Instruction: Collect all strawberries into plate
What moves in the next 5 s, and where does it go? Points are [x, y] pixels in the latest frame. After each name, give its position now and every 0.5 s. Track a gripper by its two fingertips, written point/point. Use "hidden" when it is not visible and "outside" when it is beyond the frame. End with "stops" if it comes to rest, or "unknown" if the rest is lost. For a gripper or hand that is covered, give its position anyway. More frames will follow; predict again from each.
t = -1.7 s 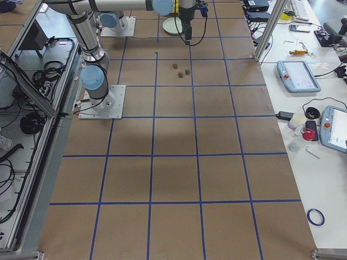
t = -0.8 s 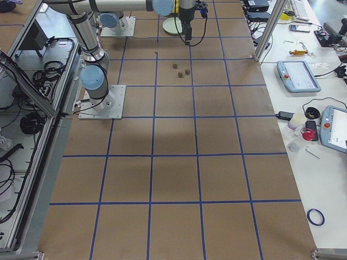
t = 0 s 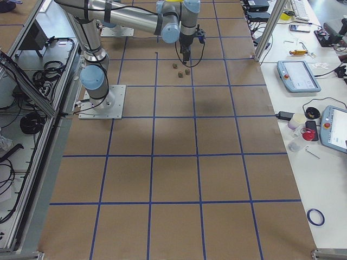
small red strawberry: [187, 71] [187, 71] [187, 71] [187, 71] [188, 71] [191, 63] [190, 55] [184, 48] [183, 48] [182, 48] hidden
robot's right gripper: [182, 53]/[184, 63] [182, 65]/[185, 75] [183, 66]/[188, 75] [185, 66]/[189, 74] [186, 68]/[190, 74] [190, 66]/[192, 70] [189, 50]/[190, 54] [183, 47]/[183, 50] [179, 45]/[181, 53] [179, 50]/[180, 58] [175, 58]/[177, 67]

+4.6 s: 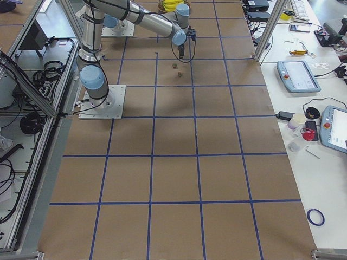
small red strawberry: [175, 66] [175, 66] [175, 66] [179, 60] [179, 57] [177, 54] [176, 53] hidden hidden hidden hidden
small red strawberry: [181, 75] [181, 75] [181, 75] [181, 75] [181, 75] [181, 75] [181, 75] [181, 75] [182, 72] [184, 70] [185, 67]
robot's right gripper: [179, 51]/[181, 60] [174, 59]/[176, 68] [174, 62]/[175, 68] [177, 62]/[177, 65] [179, 50]/[179, 54] [178, 49]/[178, 56] [182, 54]/[182, 63] [183, 64]/[185, 74] [180, 68]/[183, 77] [180, 72]/[181, 75] [186, 60]/[187, 64]

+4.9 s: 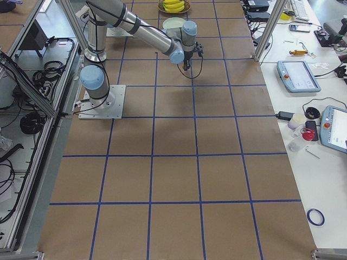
small red strawberry: [185, 68] [185, 61] [185, 55] stops
robot's left gripper: outside/[180, 1] outside/[180, 1] outside/[180, 1] outside/[180, 1] outside/[180, 1] outside/[180, 1] outside/[180, 2] outside/[181, 4] [185, 18]/[186, 25] [184, 35]/[185, 42] [182, 43]/[182, 50]
robot's right gripper: [186, 63]/[187, 67] [184, 53]/[184, 57] [184, 50]/[184, 57] [186, 49]/[187, 59] [187, 51]/[189, 62] [190, 32]/[193, 44] [193, 34]/[196, 45] [191, 35]/[194, 45] stops

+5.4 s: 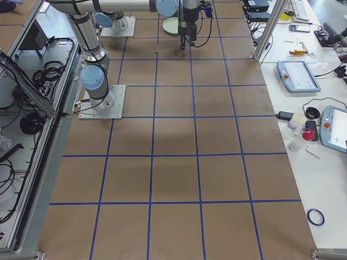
small red strawberry: [182, 48] [179, 39] [177, 30] [172, 29] hidden hidden hidden [171, 30] stops
small red strawberry: [176, 53] [176, 53] [176, 53] [176, 53] [176, 53] [176, 53] [176, 53] [177, 46] [176, 33] [175, 29] [176, 30]
robot's left gripper: [182, 46]/[182, 48] [181, 36]/[181, 39] [177, 28]/[177, 31] [175, 26]/[174, 31] [177, 31]/[177, 40] [176, 43]/[177, 51] [175, 50]/[176, 56] [177, 45]/[177, 49] [176, 30]/[175, 34] [174, 26]/[173, 30] [177, 26]/[175, 34]

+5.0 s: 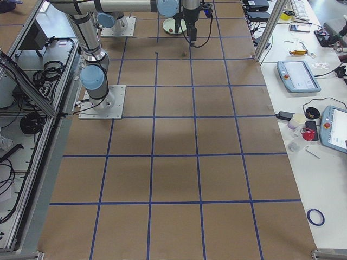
small red strawberry: [184, 54] [184, 54] [184, 54] [185, 54] [185, 54] [184, 41] [180, 31] [177, 24] stops
robot's left gripper: [177, 26]/[176, 34] [181, 35]/[182, 43] [185, 47]/[187, 53] [184, 51]/[186, 58] [185, 53]/[186, 55] [184, 38]/[185, 41] [179, 27]/[178, 30] [177, 24]/[176, 28] [181, 16]/[180, 24] outside/[183, 7] outside

